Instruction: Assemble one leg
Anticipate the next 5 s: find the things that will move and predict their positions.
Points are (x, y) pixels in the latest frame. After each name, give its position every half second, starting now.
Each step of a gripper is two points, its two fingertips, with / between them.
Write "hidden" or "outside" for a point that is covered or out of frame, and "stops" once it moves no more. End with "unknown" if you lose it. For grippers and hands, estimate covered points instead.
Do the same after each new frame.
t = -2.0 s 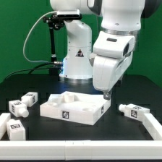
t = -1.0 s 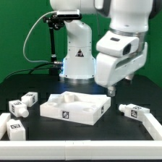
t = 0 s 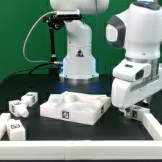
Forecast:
white table leg with tags: (135, 112) (138, 106) (137, 103) (136, 103) (134, 103) (133, 104) stops
gripper: (132, 117)/(144, 109) (136, 109)/(142, 107) (134, 105)/(140, 104) (128, 105)/(141, 102) (105, 89)/(124, 86) (103, 89)/(122, 85) (74, 84)/(95, 81) (69, 84)/(90, 82) (47, 91)/(68, 89) (40, 100)/(60, 99) (40, 104)/(56, 104)

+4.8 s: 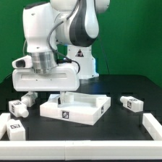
white square tabletop: (76, 107) (77, 105) (78, 104) (101, 110) (103, 112) (118, 127) (119, 129) stops
gripper: (38, 104)/(58, 104) (45, 104)/(51, 104) (50, 105)/(52, 105) (68, 111)/(70, 111) (69, 113)/(71, 113) (82, 130)/(84, 129) (83, 133)/(86, 133) (76, 132)/(91, 132) (106, 91)/(133, 91) (115, 92)/(141, 93) (123, 91)/(147, 92)

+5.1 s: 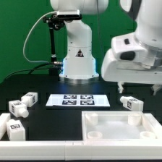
white table leg with tags: (132, 104) (132, 104) (132, 104) (132, 104) (132, 104) (129, 95) (125, 84) (128, 82) (136, 83) (138, 89) (139, 98)
gripper: (124, 92)/(148, 93) (141, 92)/(161, 91) (127, 92)/(147, 91) (126, 92)/(146, 91) (126, 104)/(145, 103) (130, 104)/(142, 104) (121, 83)/(131, 83) (122, 85)/(133, 84) (131, 80)/(143, 79) (130, 87)/(143, 86) (131, 93)/(145, 92)

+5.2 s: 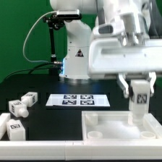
white table leg with tags: (139, 101) (149, 114) (152, 114) (151, 116) (150, 118) (150, 119) stops
gripper: (133, 99)/(146, 98) (141, 109)/(154, 108) (146, 108)/(159, 107) (142, 111)/(155, 110) (143, 114)/(156, 114) (138, 113)/(161, 112) (135, 112)/outside (138, 115)/outside (144, 114)/(158, 115) (146, 114)/(156, 117) (139, 112)/outside

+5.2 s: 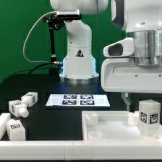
gripper: (135, 112)/outside (134, 114)/outside (143, 114)/(157, 114) (143, 113)/(154, 115) (143, 113)/(150, 117) (141, 112)/outside (139, 111)/outside (143, 112)/(161, 111) (143, 111)/(156, 113) (146, 111)/(151, 115) (138, 112)/outside

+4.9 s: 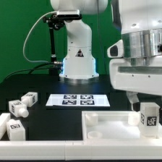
gripper: (139, 111)/outside (134, 113)/outside (138, 112)/outside (143, 111)/(155, 113) (145, 111)/(151, 114) (134, 112)/(158, 116) (130, 115)/(161, 115) (135, 115)/outside (143, 113)/(155, 115) (147, 113)/(152, 117) (138, 115)/(161, 120)

